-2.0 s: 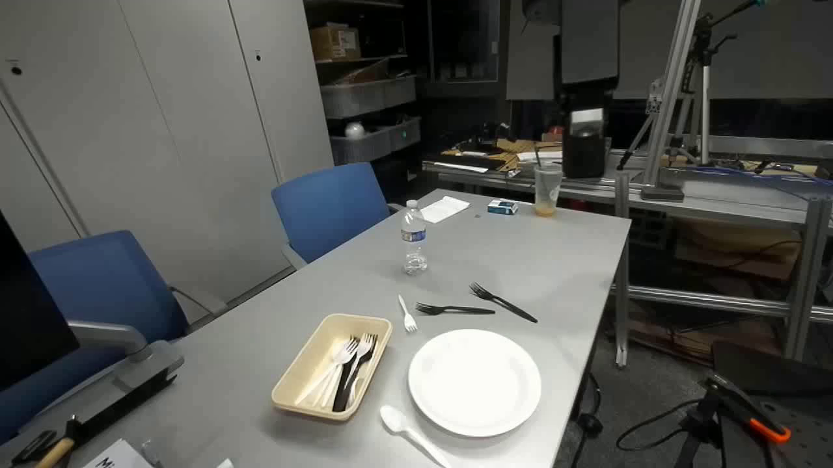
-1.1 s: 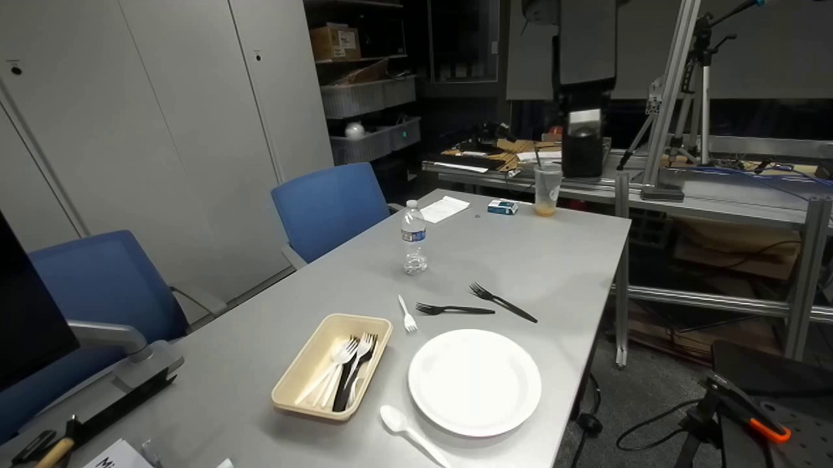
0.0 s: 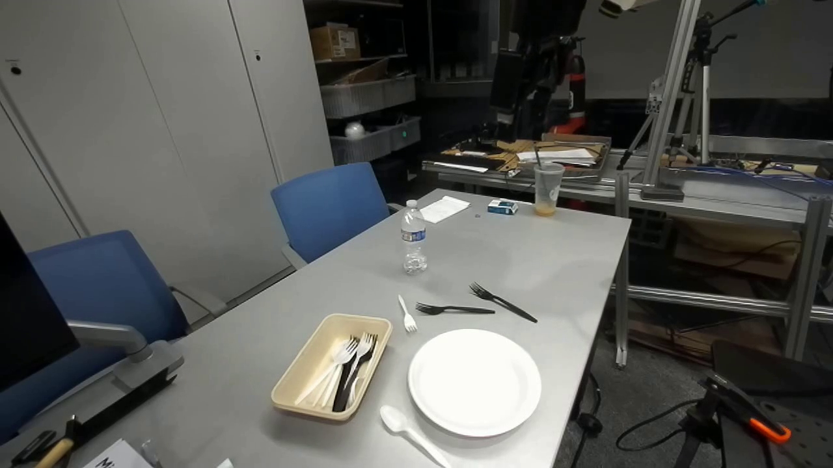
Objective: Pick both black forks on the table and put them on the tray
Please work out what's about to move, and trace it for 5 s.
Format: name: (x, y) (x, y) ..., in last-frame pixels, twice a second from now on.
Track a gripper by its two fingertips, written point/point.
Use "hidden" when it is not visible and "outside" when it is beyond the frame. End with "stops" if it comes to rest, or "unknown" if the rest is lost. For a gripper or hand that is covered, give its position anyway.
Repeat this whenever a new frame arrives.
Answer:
gripper: (536, 120)/(507, 139) (532, 130)/(498, 150) (539, 137)/(506, 158) (545, 157)/(520, 179) (537, 173)/(512, 193) (540, 212)/(517, 233) (542, 222)/(520, 244) (544, 227)/(523, 249) (540, 244)/(522, 268) (529, 258)/(514, 282) (517, 267)/(504, 292)

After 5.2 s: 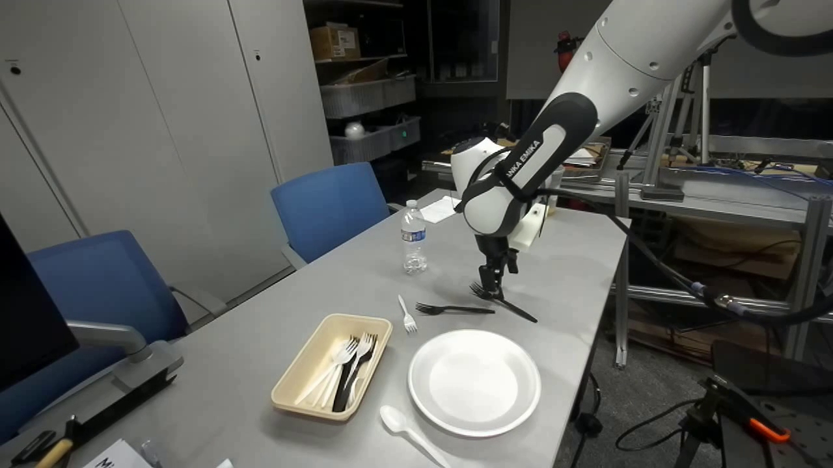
black plastic fork: (501, 302) (504, 299) (507, 296) (502, 289) (492, 281) (473, 268) (449, 268) (420, 285) (394, 298) (371, 306) (346, 315)
gripper: (514, 273)/(501, 298) (509, 285)/(498, 306) (505, 288)/(501, 294) (502, 287)/(501, 290) (488, 275)/(486, 277) (470, 265)/(468, 268) (447, 262)/(445, 265) (417, 280)/(415, 282) (393, 293)/(391, 295) (374, 302)/(371, 305) (345, 309)/(342, 311)

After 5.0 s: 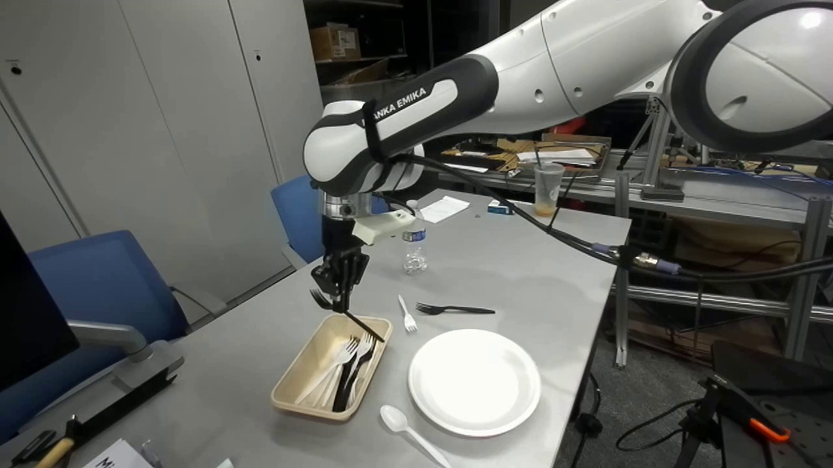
black plastic fork: (346, 315) (345, 309) (346, 325) (342, 342) stops
gripper: (345, 309)/(342, 311) (345, 303)/(342, 304) (347, 321)/(343, 322) (343, 326)/(334, 330) (357, 324)/(332, 338) (378, 317)/(353, 337) (397, 288)/(376, 312) (435, 261)/(418, 284) (468, 265)/(457, 290) (476, 271)/(473, 298) (474, 273)/(474, 299)

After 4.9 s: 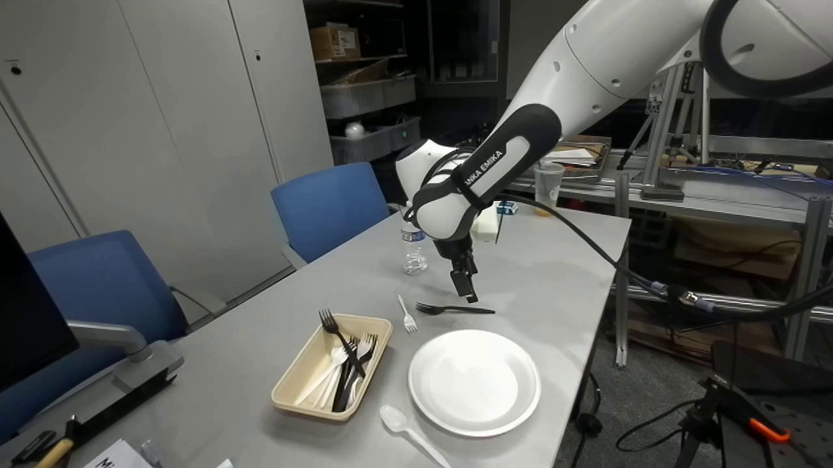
black plastic fork: (454, 309) (454, 309) (454, 309) (454, 308) (453, 305) (453, 303) (450, 298) (437, 289) (418, 287) (393, 299) (370, 315)
gripper: (475, 273)/(475, 300) (471, 275)/(472, 301) (468, 282)/(468, 309) (461, 286)/(460, 312) (457, 295)/(455, 313) (454, 302)/(454, 305) (453, 299)/(453, 301) (438, 287)/(438, 290) (420, 284)/(419, 287) (395, 295)/(395, 298) (369, 318)/(369, 321)

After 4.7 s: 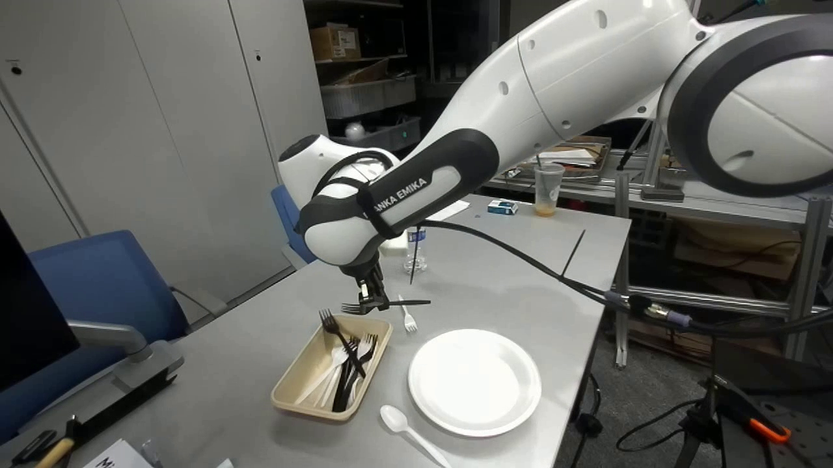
black plastic fork: (384, 306) (363, 320) (349, 328) (343, 337) stops
gripper: (385, 303)/(385, 306) (364, 320)/(365, 323) (341, 321)/(342, 325) (347, 331)/(351, 341) (347, 324)/(357, 352) (362, 308)/(371, 342) (415, 292)/(416, 328) (469, 293)/(468, 329) (479, 302)/(481, 344) (473, 291)/(479, 339) (473, 280)/(479, 329)

